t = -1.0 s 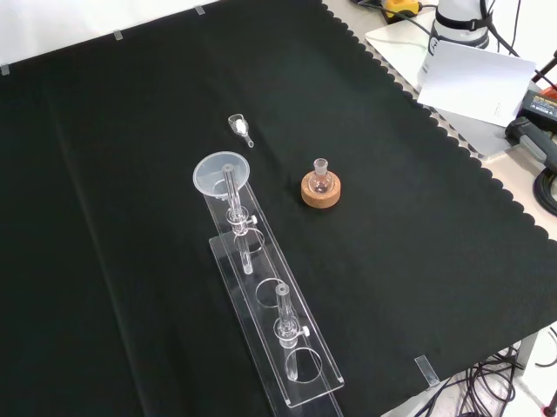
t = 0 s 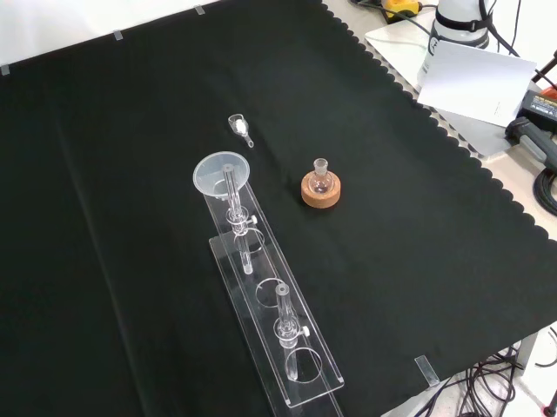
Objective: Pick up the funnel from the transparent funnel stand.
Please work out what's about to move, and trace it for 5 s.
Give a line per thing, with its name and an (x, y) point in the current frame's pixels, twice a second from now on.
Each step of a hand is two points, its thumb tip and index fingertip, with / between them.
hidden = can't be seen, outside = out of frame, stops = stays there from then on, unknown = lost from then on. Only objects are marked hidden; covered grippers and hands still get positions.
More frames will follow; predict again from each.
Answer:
white five-fingered robot hand: outside outside (308, 27)/(198, 14) (304, 63)/(195, 55) (302, 94)/(196, 107) (302, 115)/(199, 137) (297, 138)/(197, 158) (286, 155)/(186, 170) (271, 165)/(175, 183) (266, 175)/(170, 194) (273, 179)/(182, 200)

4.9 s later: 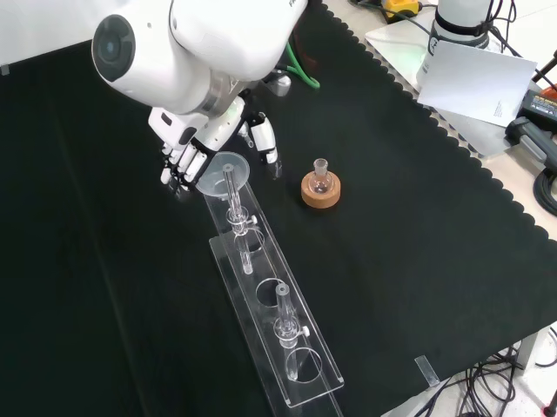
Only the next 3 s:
translucent plastic funnel: (221, 178) (221, 178) (221, 175) (220, 164) (219, 150) (217, 127) (216, 113)
white five-fingered robot hand: (275, 178)/(184, 200) (266, 181)/(176, 199) (261, 178)/(182, 192) (260, 172)/(183, 184) (259, 158)/(180, 169) (259, 138)/(179, 144) (259, 125)/(179, 128)

